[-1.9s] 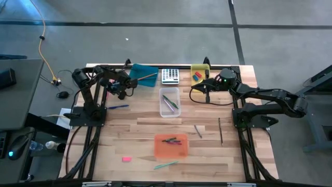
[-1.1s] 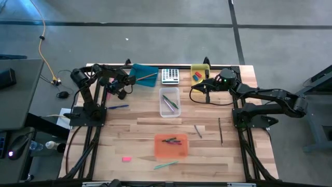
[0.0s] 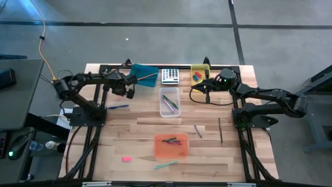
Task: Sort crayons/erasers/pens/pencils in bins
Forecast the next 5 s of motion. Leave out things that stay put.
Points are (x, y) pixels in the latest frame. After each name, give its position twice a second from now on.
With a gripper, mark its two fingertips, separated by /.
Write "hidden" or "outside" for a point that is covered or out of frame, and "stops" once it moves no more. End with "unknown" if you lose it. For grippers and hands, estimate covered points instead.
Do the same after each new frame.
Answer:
robot's left gripper: (118, 93)/(119, 93) (115, 95)/(119, 95) (118, 97)/(118, 97) (117, 96)/(117, 96) (124, 86)/(124, 86) (125, 76)/(125, 76) (120, 84)/(120, 84) (120, 82)/(120, 82) (116, 81)/(116, 81) (117, 82)/(117, 82) (118, 84)/(118, 84)

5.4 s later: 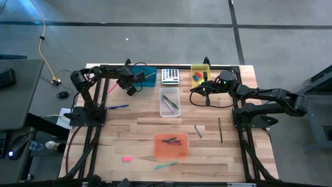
teal bin: (143, 76) (146, 75) (146, 75) (146, 75) (146, 75) (146, 75) (143, 76) (144, 77) (149, 76) stops
orange pencil: (145, 77) (149, 75) (149, 75) (149, 75) (149, 75) (149, 75) (146, 77) (147, 78) (151, 77) stops
robot's left gripper: (120, 83)/(120, 83) (134, 85)/(134, 85) (127, 76)/(127, 76) (119, 83)/(119, 83) (122, 72)/(122, 72) (121, 73)/(121, 73) (115, 80)/(115, 80) (122, 79)/(122, 79) (131, 76)/(131, 76) (115, 82)/(115, 82) (114, 84)/(114, 84)

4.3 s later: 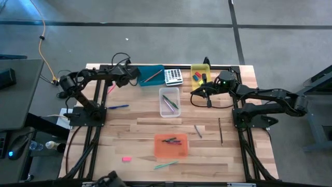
robot's left gripper: (118, 76)/(118, 76) (114, 84)/(115, 84) (112, 83)/(112, 83) (113, 84)/(113, 84) (117, 87)/(117, 87) (126, 74)/(126, 74) (120, 78)/(120, 78) (122, 77)/(124, 79) (119, 75)/(122, 77) stops

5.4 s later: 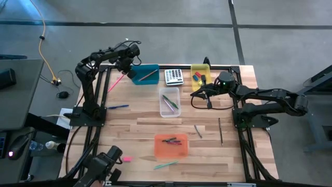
teal bin: (145, 75) (151, 75) (155, 76) (158, 76) stops
orange pencil: (148, 75) (153, 76) (157, 76) (160, 77) stops
pink pencil: (116, 84) (116, 84) (116, 84) (116, 84) (116, 84) (117, 85) (121, 83) (126, 81) (127, 80) (128, 79) (129, 77)
robot's left gripper: (120, 72)/(122, 74) (133, 73)/(133, 73) (142, 72)/(142, 72) (122, 75)/(122, 75) (120, 76)/(123, 78) (121, 79)/(123, 80) (126, 81)/(126, 81) (132, 77)/(132, 77) (144, 66)/(144, 66) (155, 70)/(155, 70) (135, 76)/(136, 76)

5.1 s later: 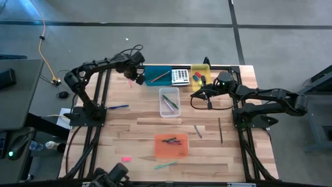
pink pencil: (130, 77) (129, 77) (129, 76) (137, 75) (146, 74) (156, 73) (158, 75) (153, 75) stops
robot's left gripper: (133, 78)/(133, 78) (129, 72)/(133, 73) (128, 73)/(132, 73) (128, 73)/(131, 73) (133, 69)/(134, 69) (159, 71)/(159, 71) (163, 74)/(163, 74) (156, 74)/(156, 74) (157, 72)/(157, 73) (157, 67)/(158, 70) (155, 86)/(155, 86)
robot's right gripper: (191, 96)/(191, 96) (191, 96)/(191, 96) (191, 96)/(191, 96) (191, 96)/(191, 96) (191, 96)/(191, 96) (190, 93)/(190, 93) (190, 89)/(190, 89) (190, 89)/(190, 89) (190, 88)/(190, 88) (189, 88)/(189, 88) (186, 94)/(186, 94)

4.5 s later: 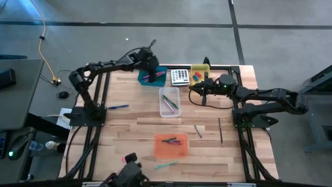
gray crayon: (198, 131) (198, 131) (198, 131) (198, 131) hidden hidden hidden hidden hidden (168, 155) (168, 156)
robot's left gripper: (157, 67)/(158, 70) (155, 86)/(155, 86) (156, 90)/(156, 90) (155, 104)/(155, 104) (156, 109)/(156, 109) (149, 101)/(149, 101) (148, 98)/(148, 98) (148, 98)/(148, 98) (148, 98)/(148, 98) (149, 107)/(149, 107) (151, 122)/(151, 122)
robot's right gripper: (189, 88)/(189, 88) (186, 94)/(186, 94) (194, 107)/(194, 107) (200, 127)/(201, 126) (197, 131)/(201, 128) (199, 130)/(201, 129) (195, 134)/(195, 134) (176, 140)/(176, 140) (171, 143)/(171, 141) (175, 145)/(175, 141) (183, 140)/(183, 140)

